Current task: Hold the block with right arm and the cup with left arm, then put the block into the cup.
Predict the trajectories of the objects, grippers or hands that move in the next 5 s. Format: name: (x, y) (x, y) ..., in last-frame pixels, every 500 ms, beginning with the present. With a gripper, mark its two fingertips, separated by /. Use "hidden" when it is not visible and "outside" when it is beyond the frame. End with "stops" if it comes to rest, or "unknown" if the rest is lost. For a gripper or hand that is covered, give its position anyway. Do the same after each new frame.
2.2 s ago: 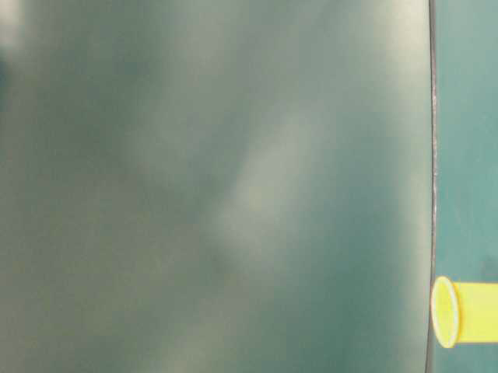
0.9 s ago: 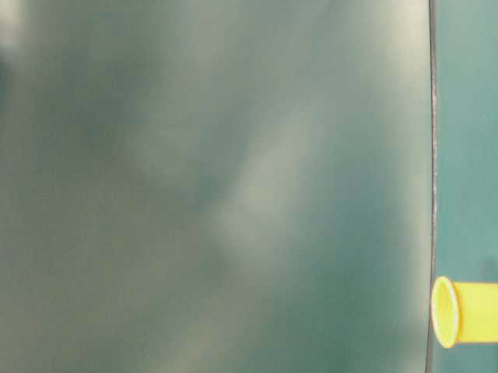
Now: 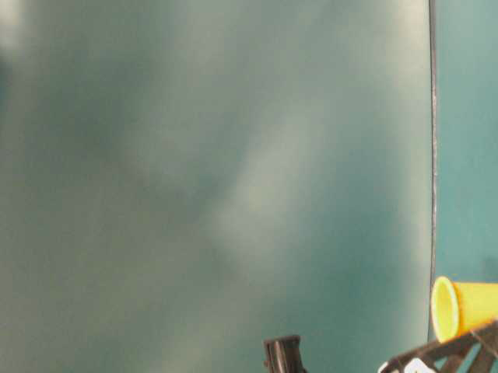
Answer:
yellow plastic cup: (468, 312) (469, 305) (470, 272) (455, 200) (455, 188) (455, 186) stops
orange block: hidden hidden hidden hidden hidden hidden (370, 139) (360, 165) (352, 184) hidden hidden
left gripper: outside outside outside outside outside outside (385, 138)/(378, 136) (374, 165)/(368, 162) (368, 186)/(358, 181) stops
right gripper: (496, 325)/(478, 330) (496, 302)/(486, 309) (496, 280)/(490, 277) (496, 210)/(481, 205) (496, 201)/(482, 193) (496, 199)/(482, 190) (496, 199)/(482, 190) (496, 196)/(482, 189) stops

